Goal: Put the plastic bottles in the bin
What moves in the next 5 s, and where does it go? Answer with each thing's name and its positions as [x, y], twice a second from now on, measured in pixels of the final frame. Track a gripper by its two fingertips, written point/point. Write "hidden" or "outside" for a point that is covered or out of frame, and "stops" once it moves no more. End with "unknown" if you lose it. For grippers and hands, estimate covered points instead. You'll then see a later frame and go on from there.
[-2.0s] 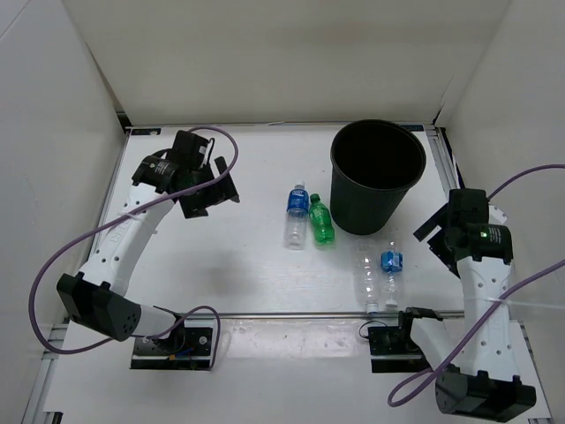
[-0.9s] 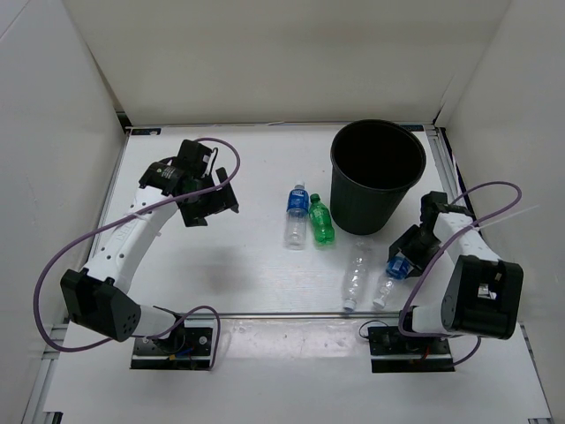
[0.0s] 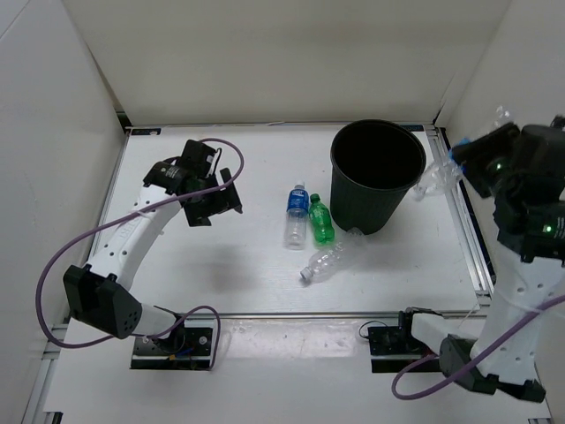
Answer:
clear bottle with short blue label: [463, 154] [393, 137] [379, 188] [385, 187] [385, 180] [384, 187] hidden [380, 189] stops
clear unlabelled bottle: [334, 256] [331, 253] [331, 255] [331, 255] [332, 257] [339, 268] [358, 189] [399, 134] [382, 174] [387, 176] [387, 176]
clear bottle with wide blue label: [297, 216] [297, 216] [297, 216] [297, 216] [297, 216] [297, 216] [297, 216] [297, 216] [297, 216] [296, 218] [295, 170]
robot's left gripper: [210, 222]/[240, 210] [209, 220]/[240, 208] [205, 220]/[236, 208] [201, 223]/[232, 211] [195, 231]/[226, 219] [191, 235]/[222, 223] [199, 240]/[228, 225] [227, 206]/[252, 189] [271, 205]/[295, 197] [279, 211]/[302, 204] [284, 217]/[301, 212]
robot's right gripper: [455, 148]/[469, 166] [386, 112]/[414, 130] [392, 187]/[411, 214] [353, 220]/[360, 252] [340, 238]/[348, 268] [348, 262]/[354, 280] [363, 172]/[371, 194] [417, 94]/[441, 115] [413, 132]/[442, 157] [406, 149]/[436, 173] [410, 154]/[439, 178]

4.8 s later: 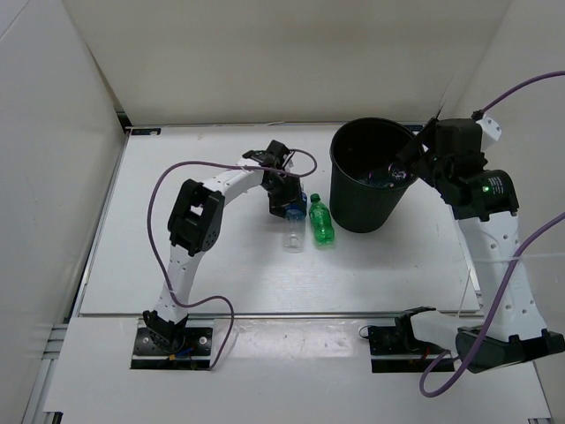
clear bottle with wide blue label: [296, 219] [294, 107] [328, 83] [365, 140] [371, 164] stops
green bottle: [320, 220] [320, 220] [320, 220] [320, 220] [320, 220] [320, 220] [321, 219] [323, 220] [317, 223] [299, 136] [346, 120]
robot's left gripper: [289, 218]/[305, 213] [275, 147]/[294, 140] [327, 75]/[347, 68] [333, 95]/[361, 91] [280, 137]/[300, 128] [291, 204]/[309, 189] [304, 223]/[323, 211] [314, 215]/[334, 205] [311, 224]/[326, 216] [281, 153]/[298, 145] [339, 108]/[357, 107]
robot's right gripper: [407, 152]/[437, 175] [413, 157]/[442, 182] [419, 156]/[447, 183] [423, 158]/[452, 185] [421, 158]/[450, 185] [422, 161]/[453, 186] [420, 161]/[451, 186] [413, 165]/[444, 188] [412, 169]/[443, 192] [417, 169]/[447, 193] [420, 171]/[450, 197]

